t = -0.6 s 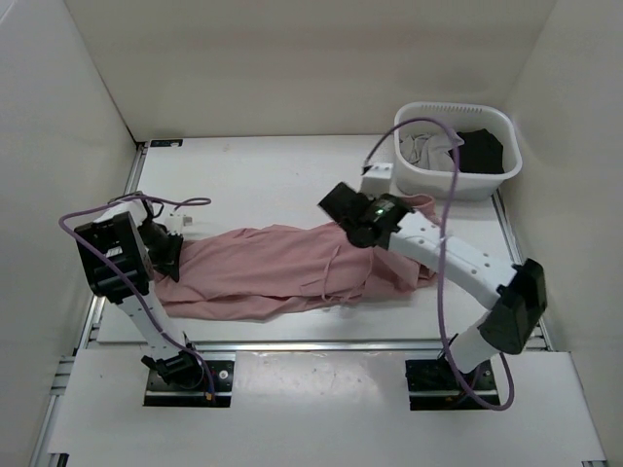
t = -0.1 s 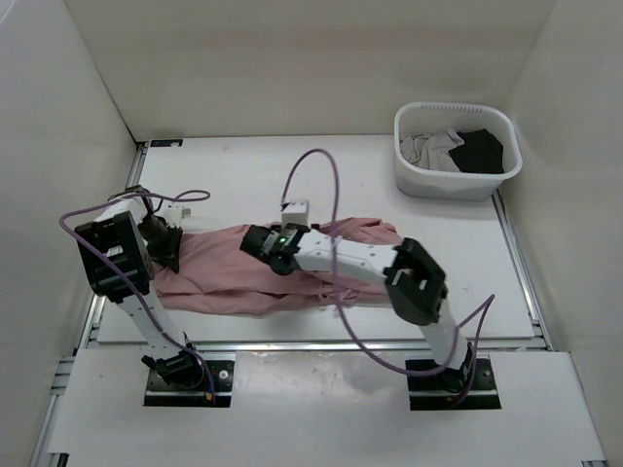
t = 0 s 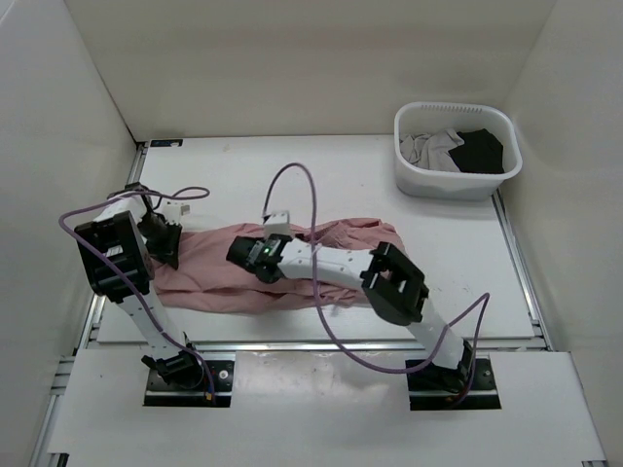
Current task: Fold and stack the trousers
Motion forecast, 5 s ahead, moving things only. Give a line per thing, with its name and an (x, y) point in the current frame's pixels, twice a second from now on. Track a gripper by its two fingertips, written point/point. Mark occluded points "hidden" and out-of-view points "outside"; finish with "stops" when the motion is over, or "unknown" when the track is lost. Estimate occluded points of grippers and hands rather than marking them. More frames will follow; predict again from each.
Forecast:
pink trousers: (275, 267) (277, 267) (277, 268) (274, 267) (269, 266) (270, 266) (270, 266) (270, 267) (271, 267) (308, 255) (311, 246)
robot's left gripper: (174, 266)/(178, 267) (175, 263)/(180, 263) (178, 266)/(183, 266) (179, 266)/(182, 267) (179, 265)/(182, 266) (177, 261)/(181, 262) (173, 260)/(179, 261) (170, 260)/(178, 262) (169, 262)/(178, 263) (166, 249)/(184, 252) (225, 257)/(236, 261)
robot's right gripper: (273, 265)/(301, 263) (305, 204)/(344, 204) (327, 251)/(358, 241) (304, 232)/(304, 232) (279, 280)/(302, 270) (285, 238)/(285, 238) (314, 271)/(314, 271) (359, 219)/(389, 232) (352, 262)/(378, 273) (395, 235)/(395, 235) (328, 208)/(329, 208)

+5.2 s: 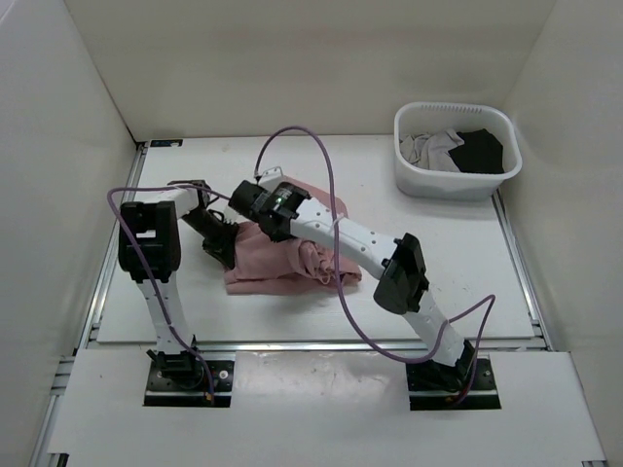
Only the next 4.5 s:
pink trousers: (291, 244) (282, 244) (273, 243) (273, 243) (273, 243) (273, 243) (297, 237) (306, 233) stops
robot's left gripper: (233, 267)/(234, 267) (233, 261)/(233, 261) (176, 200)/(196, 204) (201, 248)/(221, 254) (208, 270)/(228, 275) (201, 242)/(223, 249) (175, 235)/(199, 239) (174, 239)/(199, 243) (135, 230)/(169, 235) (120, 267)/(155, 266)
robot's right gripper: (291, 231)/(292, 230) (250, 226)/(251, 225) (212, 235)/(240, 223) (315, 247)/(342, 249) (333, 268)/(341, 271) (309, 227)/(339, 237) (335, 254)/(339, 255) (341, 231)/(371, 231) (438, 211)/(478, 225) (475, 220)/(518, 239)

